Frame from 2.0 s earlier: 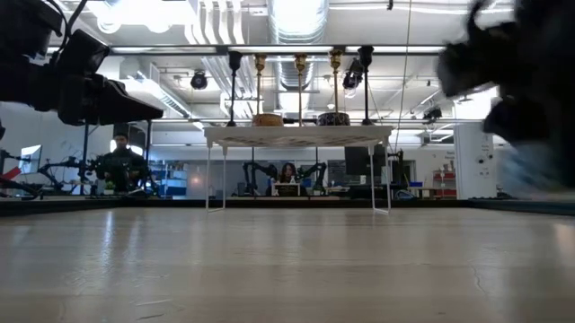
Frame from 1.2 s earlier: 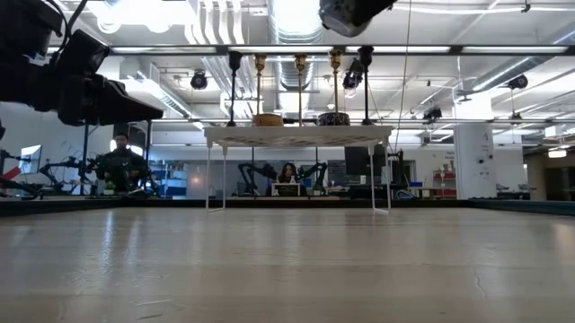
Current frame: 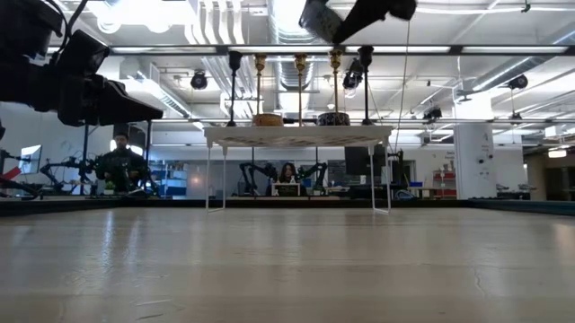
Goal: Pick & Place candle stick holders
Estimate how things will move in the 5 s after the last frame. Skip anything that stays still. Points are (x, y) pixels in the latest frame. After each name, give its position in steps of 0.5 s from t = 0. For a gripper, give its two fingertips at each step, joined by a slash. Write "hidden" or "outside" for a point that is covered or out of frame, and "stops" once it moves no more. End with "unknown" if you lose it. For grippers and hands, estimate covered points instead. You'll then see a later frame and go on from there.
grey patterned tape roll: (321, 22) (314, 66) (304, 90) (301, 93) (298, 99) (299, 109) (303, 109) (303, 109) (300, 116) (298, 120) (298, 120)
robot's right gripper: (333, 45)/(305, 30) (326, 84)/(296, 73) (318, 105)/(288, 98) (316, 107)/(287, 100) (309, 114)/(281, 106) (315, 121)/(286, 114) (316, 121)/(288, 115) (317, 122)/(288, 115) (316, 122)/(286, 115) (313, 114)/(284, 106) (308, 66)/(285, 58)

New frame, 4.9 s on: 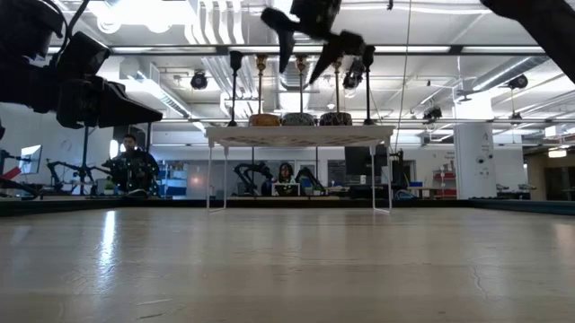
robot's left gripper: (159, 108)/(159, 108) (159, 108)/(159, 109) (159, 109)/(159, 109) (159, 109)/(159, 109) (159, 109)/(159, 109) (159, 109)/(158, 110) (159, 109)/(159, 109) (144, 76)/(143, 75) (134, 61)/(132, 59) stops
robot's right gripper: (310, 86)/(283, 76) outside outside (410, 30)/(410, 30) (440, 80)/(440, 80) (463, 70)/(463, 70) (462, 78)/(462, 78) stops

